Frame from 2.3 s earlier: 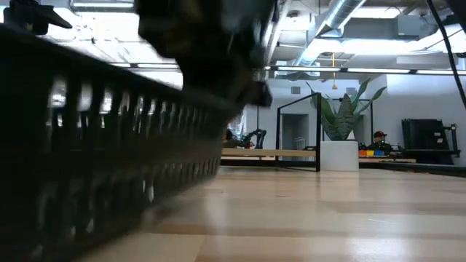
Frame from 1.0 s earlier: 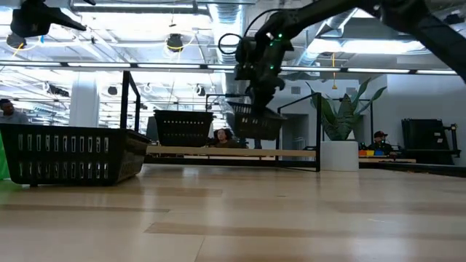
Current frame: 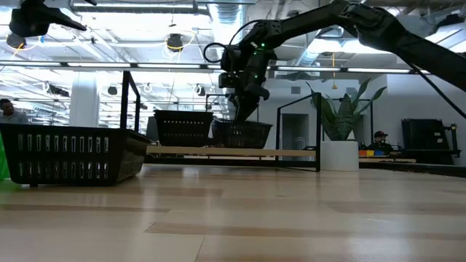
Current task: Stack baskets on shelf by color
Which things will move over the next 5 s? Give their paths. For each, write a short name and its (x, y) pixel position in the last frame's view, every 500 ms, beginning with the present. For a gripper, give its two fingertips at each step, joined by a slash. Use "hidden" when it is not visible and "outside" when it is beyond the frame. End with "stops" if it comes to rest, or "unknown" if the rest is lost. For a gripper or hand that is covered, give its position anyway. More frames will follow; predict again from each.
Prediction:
black slotted basket: hidden hidden hidden hidden hidden hidden hidden hidden hidden (274, 88) (257, 96)
robot's left gripper: (87, 29)/(95, 7) (86, 29)/(94, 6) (87, 29)/(96, 7) (85, 29)/(95, 7) (85, 29)/(94, 6) (84, 29)/(92, 6) (84, 31)/(92, 8) (83, 33)/(92, 11) (82, 37)/(91, 16) stops
robot's right gripper: (235, 125)/(234, 125) (242, 103)/(243, 103) (302, 60)/(313, 64) outside outside outside outside outside outside (283, 72)/(283, 72) (231, 85)/(231, 85)

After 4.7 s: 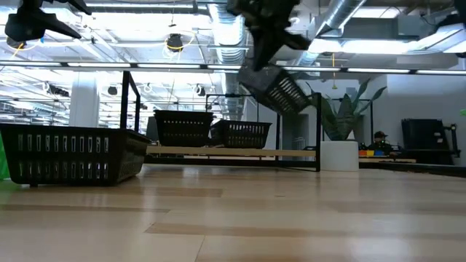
black slotted basket: (274, 88) (251, 100) (252, 105) (248, 114) (244, 116) (249, 118) (248, 132) (248, 132) (248, 132) (248, 132) (243, 132)
robot's right gripper: (253, 70)/(253, 70) (229, 87)/(230, 88) (232, 91)/(235, 92) (232, 90)/(241, 92) (236, 114)/(242, 113) (237, 97)/(242, 97) (229, 92)/(243, 94) (264, 102)/(274, 99) (270, 117)/(279, 115) (272, 121)/(279, 119) (281, 122)/(282, 122)

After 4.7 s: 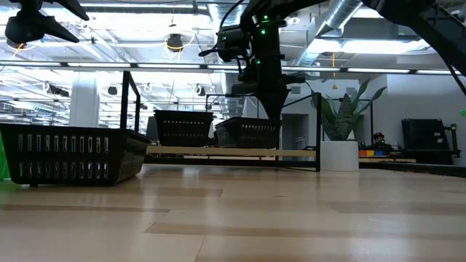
black slotted basket: (248, 135) (238, 134) (229, 134) (223, 134) stops
black slotted basket: (248, 132) (239, 131) (229, 131) (224, 131) stops
black slotted basket: (74, 154) (74, 154) (74, 154) (74, 154) (74, 154) (74, 154) (93, 130) (124, 91) (209, 43) (224, 79) (217, 94)
stack of black baskets: (183, 129) (178, 129) (172, 128) stops
green slotted basket: (1, 156) (1, 156) (1, 156) (1, 156) (1, 156) (1, 156) (1, 150) (1, 141) (1, 137) stops
robot's left gripper: (79, 41)/(88, 21) (79, 41)/(88, 21) (78, 43)/(87, 24) (79, 43)/(87, 24) (78, 44)/(87, 24) (77, 44)/(87, 24) (70, 44)/(78, 24) (69, 44)/(74, 23) (72, 44)/(77, 24) (78, 43)/(87, 24) (81, 43)/(90, 24)
robot's right gripper: (274, 120)/(277, 119) (279, 126)/(279, 126) (258, 127)/(258, 127) (243, 124)/(243, 124) (208, 70)/(215, 74) (147, 84)/(171, 95) (120, 136)/(150, 148) (141, 133)/(143, 133) (227, 32)/(227, 32) (234, 66)/(234, 66) (230, 80)/(230, 80)

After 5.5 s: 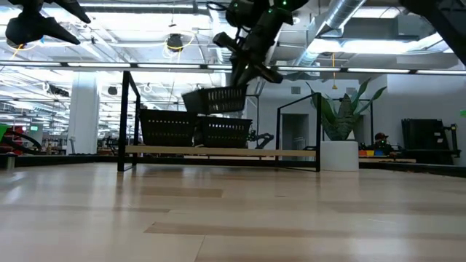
black slotted basket: (215, 100) (219, 109) (224, 118) (224, 118) (224, 118) (225, 126) stops
robot's left gripper: (81, 43)/(90, 24) (81, 43)/(90, 24) (75, 44)/(84, 24) (68, 44)/(75, 23) (64, 45)/(69, 24) (62, 45)/(67, 24) (55, 44)/(58, 21) (59, 44)/(61, 22) (60, 45)/(64, 23) (60, 45)/(64, 24) (64, 45)/(68, 25)
robot's right gripper: (227, 87)/(230, 90) (226, 88)/(235, 94) (231, 56)/(242, 67) (218, 68)/(229, 70) (211, 100)/(221, 101) (210, 93)/(220, 95) outside/(353, 5) outside outside outside outside

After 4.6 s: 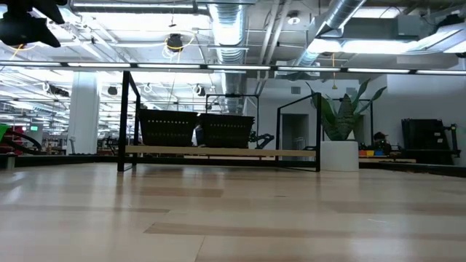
green slotted basket: hidden (312, 34) (264, 72) (269, 111) (272, 116) (279, 126) (278, 131) (277, 135) stops
robot's left gripper: (60, 45)/(64, 24) (65, 46)/(70, 25) (67, 46)/(73, 26) (72, 46)/(79, 27) (72, 46)/(79, 27) (72, 46)/(80, 27) (72, 47)/(80, 27) (57, 46)/(63, 24) outside outside outside
robot's right gripper: outside (329, 11)/(329, 12) (270, 67)/(270, 66) (277, 103)/(277, 103) (280, 108)/(278, 108) (285, 116)/(283, 116) (284, 122)/(281, 122) (282, 110)/(276, 109) (260, 55)/(256, 57) (269, 32)/(266, 38) (292, 5)/(283, 15)

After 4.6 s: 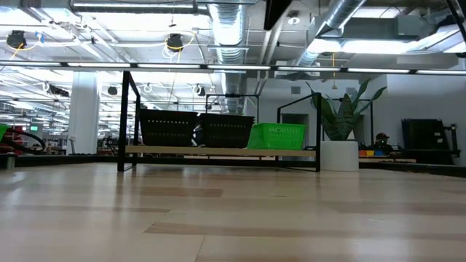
green slotted basket: hidden hidden (91, 154) (106, 154) (120, 154) stops
green slotted basket: (1, 137) hidden hidden hidden (138, 153) (138, 153) (138, 149) (163, 145) (209, 104) (256, 55) (266, 95)
robot's left gripper: outside outside (43, 150)/outside (260, 38)/(264, 4) outside outside outside outside outside outside outside
robot's right gripper: (272, 26)/(267, 33) outside/(286, 11) outside outside outside (241, 107)/(218, 101) (214, 127)/(196, 121) (221, 160)/(209, 157) (241, 10)/(241, 10) (259, 47)/(259, 47) (273, 91)/(272, 91)

